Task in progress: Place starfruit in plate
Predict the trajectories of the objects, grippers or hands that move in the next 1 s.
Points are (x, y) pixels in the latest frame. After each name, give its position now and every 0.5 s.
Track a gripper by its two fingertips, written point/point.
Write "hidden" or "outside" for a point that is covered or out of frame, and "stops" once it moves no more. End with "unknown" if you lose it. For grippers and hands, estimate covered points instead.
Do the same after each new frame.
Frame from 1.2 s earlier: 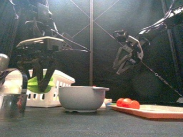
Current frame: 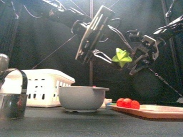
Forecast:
green starfruit: (122, 57) (134, 75) (144, 101)
left gripper: (120, 67)/(132, 54) (128, 73)/(142, 57) (129, 80)/(145, 59)

